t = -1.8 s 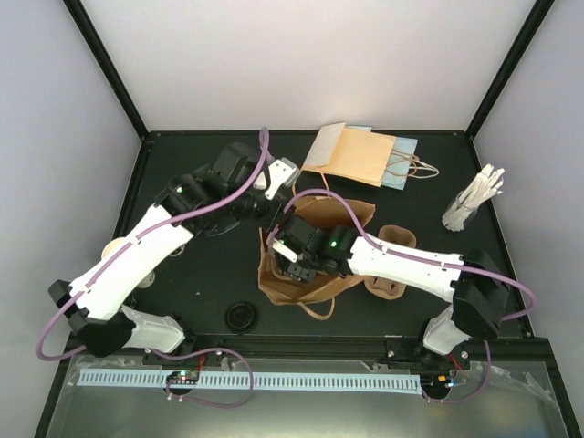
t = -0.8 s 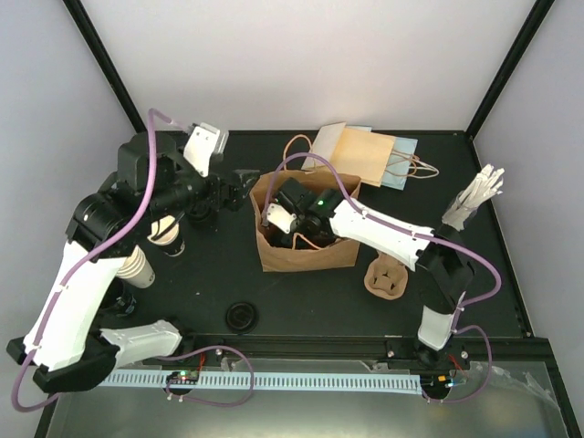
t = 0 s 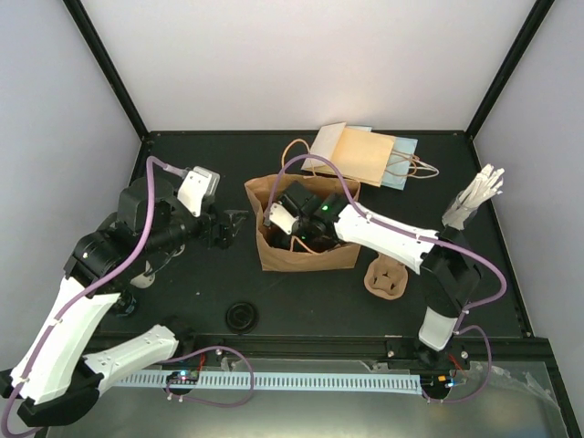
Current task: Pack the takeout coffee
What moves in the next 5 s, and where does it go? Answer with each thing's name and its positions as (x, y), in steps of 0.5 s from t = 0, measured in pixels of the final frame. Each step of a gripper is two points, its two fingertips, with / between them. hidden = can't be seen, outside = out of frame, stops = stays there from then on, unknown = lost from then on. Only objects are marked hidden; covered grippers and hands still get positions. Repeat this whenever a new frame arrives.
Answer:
brown paper bag: (305, 222) (300, 219) (297, 218) (298, 219) (300, 220) (305, 224) (307, 224) (308, 223) (308, 220) (309, 217) (309, 210)
left gripper: (235, 236)/(248, 213) (236, 238)/(250, 215) (238, 240)/(252, 217) (237, 242)/(252, 219) (237, 244)/(251, 221) (237, 244)/(252, 222) (239, 247)/(253, 226) (243, 249)/(256, 230) (252, 247)/(263, 231) (259, 240)/(270, 225) (267, 208)/(273, 194)
right gripper: (276, 240)/(295, 249) (274, 238)/(292, 247) (273, 237)/(291, 247) (274, 238)/(292, 248) (277, 241)/(295, 251) (282, 248)/(301, 258) (284, 245)/(305, 256) (287, 237)/(310, 252) (295, 228)/(318, 246) (304, 220)/(323, 239) (320, 198)/(334, 226)

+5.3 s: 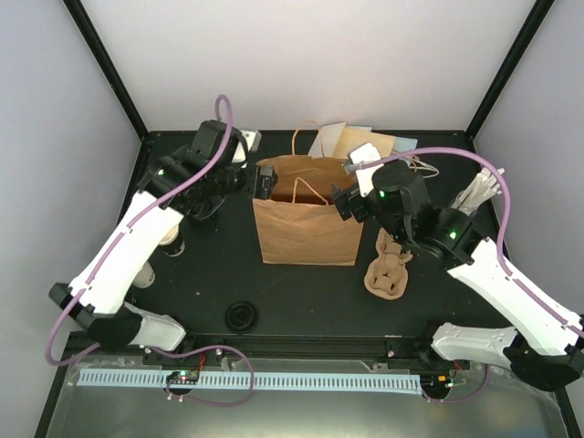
brown paper bag: (309, 210) (309, 210) (307, 200) (305, 190) (302, 192) (298, 214) (296, 222) (297, 204) (295, 185) (295, 175) (296, 173)
left gripper: (274, 191)/(276, 177) (271, 187)/(273, 178) (266, 186)/(267, 178) (260, 185)/(261, 179) (253, 196)/(254, 190) (247, 222)/(249, 215) (248, 223)/(251, 215) (255, 199)/(257, 193) (258, 169)/(260, 163) (241, 172)/(243, 161) (208, 204)/(208, 183)
right gripper: (333, 188)/(344, 218) (339, 179)/(344, 203) (344, 178)/(348, 196) (350, 177)/(352, 190) (353, 191)/(354, 200) (351, 219)/(352, 227) (347, 219)/(349, 227) (346, 197)/(347, 205) (341, 169)/(342, 177) (346, 160)/(348, 174) (359, 166)/(362, 192)

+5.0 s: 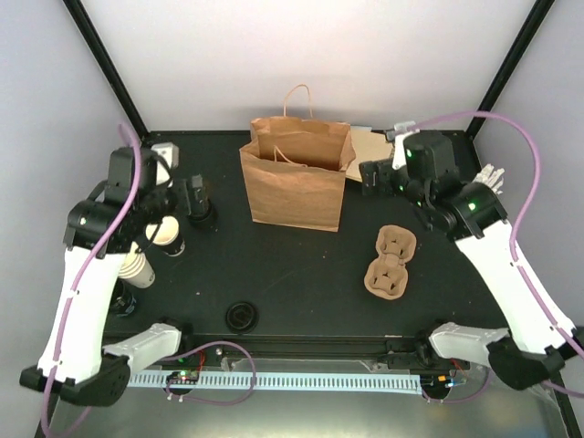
left gripper: (205, 206)/(205, 184) (169, 245)/(169, 226) (132, 268)/(134, 250) (102, 287)/(105, 271) (100, 290)/(104, 274) (98, 292)/(104, 278) (96, 295)/(103, 281) stops
right gripper: (360, 167)/(363, 193) (363, 202)/(370, 226) (359, 215)/(369, 239) (356, 225)/(368, 249) (358, 227)/(368, 251) stops

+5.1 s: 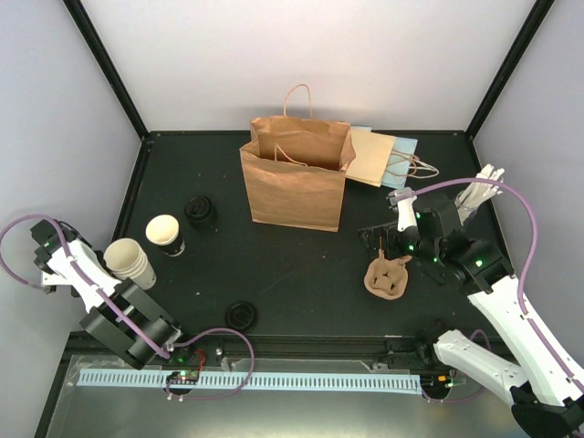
black printed paper cup: hidden (104, 302) (103, 303) (102, 303) (99, 302) (97, 302) (90, 296) (74, 280) (80, 238) (93, 195) (151, 188)
black printed paper cup: hidden (99, 301) (99, 302) (97, 302) (94, 302) (93, 301) (86, 295) (71, 279) (77, 240) (89, 200) (146, 191)
left gripper: (97, 296)/(106, 283) (94, 297)/(103, 285) (93, 297)/(100, 287) (92, 297)/(98, 287) (89, 297)/(96, 287) (88, 297)/(95, 287) (82, 290)/(89, 280) (68, 274)/(77, 263) (74, 236)/(75, 226) (87, 198)/(81, 187) (144, 192)/(140, 179)

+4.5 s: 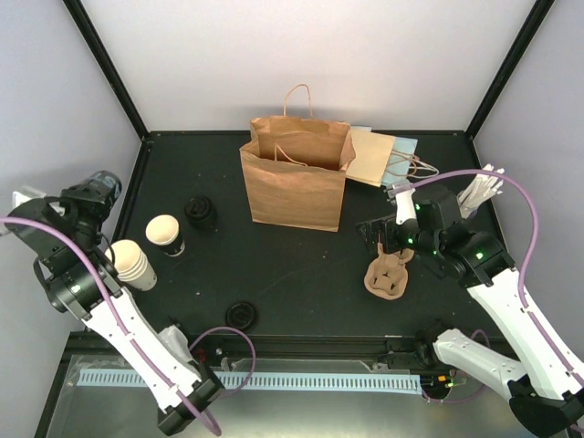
black printed paper cup: (97, 193) (154, 188) (205, 208) (240, 253) (261, 264) (270, 269) (273, 270) (274, 268) (281, 268) (288, 269) (292, 267)
black printed paper cup: (92, 197) (149, 190) (199, 208) (234, 251) (256, 261) (265, 266) (268, 267) (268, 264) (269, 260) (256, 245) (235, 250)
left gripper: (90, 195)/(84, 184) (148, 192)/(144, 179) (200, 210)/(198, 198) (238, 247)/(238, 240) (255, 257)/(256, 251) (259, 261)/(259, 257) (260, 261)/(260, 258) (260, 260)/(260, 256) (258, 256)/(258, 252) (245, 243)/(245, 239) (226, 250)/(230, 246)
right gripper: (355, 224)/(367, 249) (352, 224)/(366, 249) (334, 240)/(352, 263) (298, 272)/(321, 291) (283, 279)/(308, 297) (280, 273)/(290, 294) (280, 267)/(279, 290) (282, 264)/(278, 287) (290, 264)/(284, 286) (295, 264)/(288, 287) (300, 262)/(292, 285)

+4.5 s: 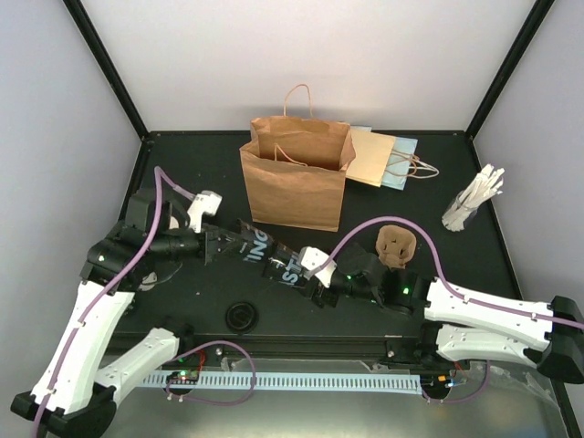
black printed paper cup: (288, 269) (292, 266) (296, 264) (300, 261) (300, 261) (298, 262) (297, 262) (309, 284) (306, 290) (293, 285) (287, 282)
black printed paper cup: (255, 245) (233, 251) (212, 257) (190, 263) (192, 265) (209, 282) (216, 287) stops
left gripper: (244, 242)/(244, 238) (225, 251)/(229, 246) (207, 260)/(214, 254) (188, 269)/(199, 263) (185, 272)/(205, 263) (179, 265)/(205, 255) (204, 281)/(224, 275) (222, 284)/(244, 283) (228, 279)/(250, 283) stops
right gripper: (296, 264)/(288, 287) (301, 262)/(292, 284) (306, 260)/(296, 282) (311, 258)/(300, 280) (311, 258)/(300, 280) (309, 258)/(298, 281) (308, 258)/(297, 281) (308, 275)/(307, 297) (304, 280)/(309, 306) (302, 284)/(312, 311) (304, 290)/(319, 314)

